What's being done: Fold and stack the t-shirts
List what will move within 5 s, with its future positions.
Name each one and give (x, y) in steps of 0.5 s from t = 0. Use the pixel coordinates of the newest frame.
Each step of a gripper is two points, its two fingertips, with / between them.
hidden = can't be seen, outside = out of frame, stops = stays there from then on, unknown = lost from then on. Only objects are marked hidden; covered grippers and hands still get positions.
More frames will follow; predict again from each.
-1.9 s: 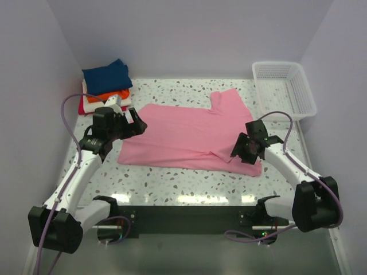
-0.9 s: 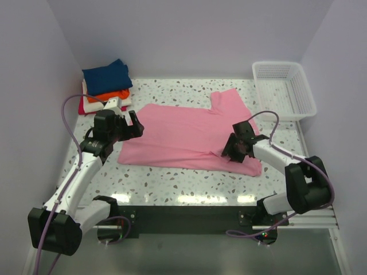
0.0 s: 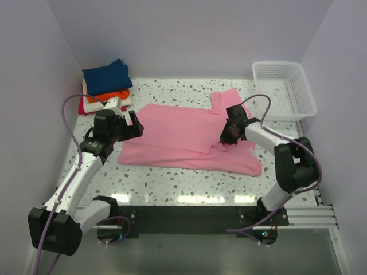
pink t-shirt: (195, 136) (195, 136) (195, 136) (195, 136) (195, 136) (195, 136) (195, 136) (195, 136) (195, 141) (191, 147) (190, 148)
robot's left gripper: (124, 131)/(143, 127) (124, 131)/(143, 128) (125, 131)/(143, 128) (125, 131)/(144, 128) (126, 132)/(144, 128) (126, 132)/(144, 129) (130, 138)/(148, 134) (132, 157)/(149, 150) (131, 162)/(145, 151) (125, 178)/(139, 165) (121, 124)/(135, 115)
robot's right gripper: (221, 141)/(221, 141) (215, 132)/(221, 134) (225, 134)/(232, 136) (227, 152)/(232, 153) (222, 139)/(227, 140) (212, 135)/(220, 136) (214, 131)/(227, 133) (225, 153)/(242, 159) (230, 158)/(245, 167) (239, 168)/(255, 179) (206, 130)/(222, 134)

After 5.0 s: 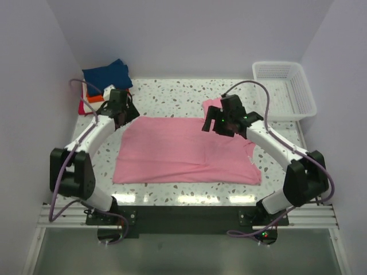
robot's left gripper: (120, 124)/(135, 115) (130, 123)/(143, 120) (138, 124)/(142, 123) (150, 133)/(156, 132) (140, 127)/(153, 126) (140, 128)/(149, 127) (146, 128)/(152, 127) (148, 128)/(151, 127) (148, 127)/(148, 127) (135, 114)/(135, 114) (127, 110)/(127, 110)
robot's right gripper: (203, 129)/(219, 133) (199, 134)/(214, 135) (199, 137)/(215, 139) (200, 141)/(216, 143) (201, 142)/(216, 144) (201, 142)/(216, 143) (201, 142)/(216, 144) (202, 143)/(216, 145) (203, 142)/(217, 143) (213, 110)/(227, 112) (219, 99)/(231, 100)

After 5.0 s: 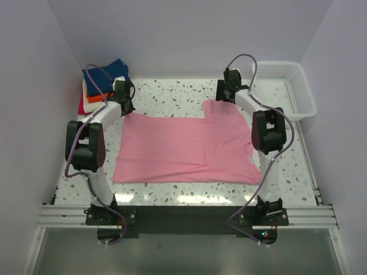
pink t-shirt: (189, 147) (189, 146) (189, 146) (189, 146) (189, 146) (189, 146) (186, 149) (185, 152) (185, 156) stops
robot's left gripper: (127, 110)/(127, 110) (124, 111)/(124, 111) (125, 112)/(125, 112) (126, 113)/(126, 113) (127, 111)/(127, 111) (126, 111)/(126, 111) (123, 113)/(123, 113) (121, 116)/(121, 116) (120, 127)/(120, 127) (118, 134)/(118, 134) (118, 143)/(118, 143)
robot's right gripper: (220, 98)/(231, 99) (222, 96)/(232, 96) (224, 95)/(233, 96) (229, 96)/(231, 97) (227, 98)/(227, 98) (234, 95)/(234, 95) (239, 111)/(239, 111) (244, 122)/(244, 122) (249, 135)/(249, 135) (250, 144)/(250, 144) (250, 152)/(250, 152)

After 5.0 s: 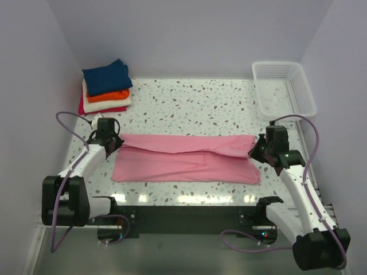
robot's left gripper: (118, 144)/(118, 144) (118, 147)/(118, 147) (116, 151)/(118, 150) (114, 150)/(121, 144) (130, 149)/(137, 145) (154, 147)/(160, 145) (156, 147)/(163, 146) (157, 149)/(164, 147) (157, 149)/(164, 148) (158, 150)/(164, 148) (160, 153)/(166, 152)
robot's right gripper: (250, 153)/(250, 153) (250, 155)/(250, 155) (251, 156)/(251, 156) (250, 156)/(250, 156) (242, 159)/(250, 164) (230, 154)/(240, 157) (225, 150)/(234, 152) (224, 150)/(227, 151) (221, 152)/(221, 152) (213, 157)/(213, 157) (213, 171)/(214, 171)

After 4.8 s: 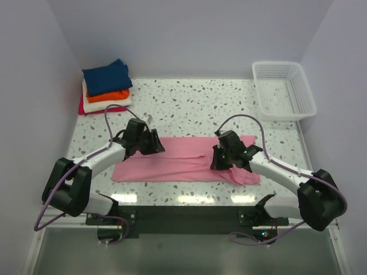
robot's left gripper: (158, 151)/(164, 150) (167, 157)/(173, 157) (198, 166)/(206, 169) (206, 169)/(213, 173) (209, 171)/(213, 173) (211, 172)/(211, 172) (209, 172)/(209, 172) (209, 172)/(209, 172) (206, 165)/(207, 165) (202, 159)/(203, 160) (197, 155)/(203, 156)
robot's right gripper: (211, 168)/(211, 168) (218, 169)/(229, 170) (240, 175)/(249, 181) (240, 181)/(248, 186) (240, 180)/(243, 182) (245, 177)/(245, 177) (250, 169)/(250, 169) (249, 165)/(249, 165) (244, 150)/(244, 150) (236, 137)/(236, 137) (234, 136)/(239, 138)

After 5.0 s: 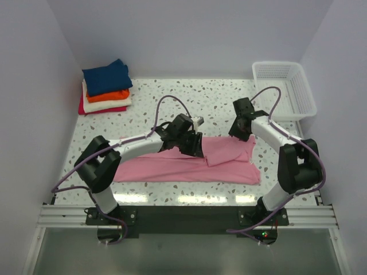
pink t-shirt: (186, 160) (186, 160) (184, 157) (187, 155) (196, 155) (198, 155) (199, 156) (200, 151) (201, 137) stops
robot's left gripper: (197, 155)/(203, 156) (173, 149)/(180, 150) (160, 164)/(167, 165) (167, 166)/(174, 166) (205, 170)/(210, 171) (203, 163)/(210, 164) (184, 169)/(191, 171) (177, 172)/(183, 174) (172, 169)/(179, 170) (176, 171)/(184, 172) (181, 177)/(185, 178)
robot's right gripper: (233, 136)/(239, 139) (231, 146)/(244, 153) (226, 158)/(239, 165) (216, 133)/(228, 137) (197, 107)/(212, 107) (198, 104)/(215, 103) (204, 123)/(222, 123) (200, 123)/(214, 123) (194, 104)/(208, 106) (195, 102)/(211, 104) (209, 127)/(227, 130)

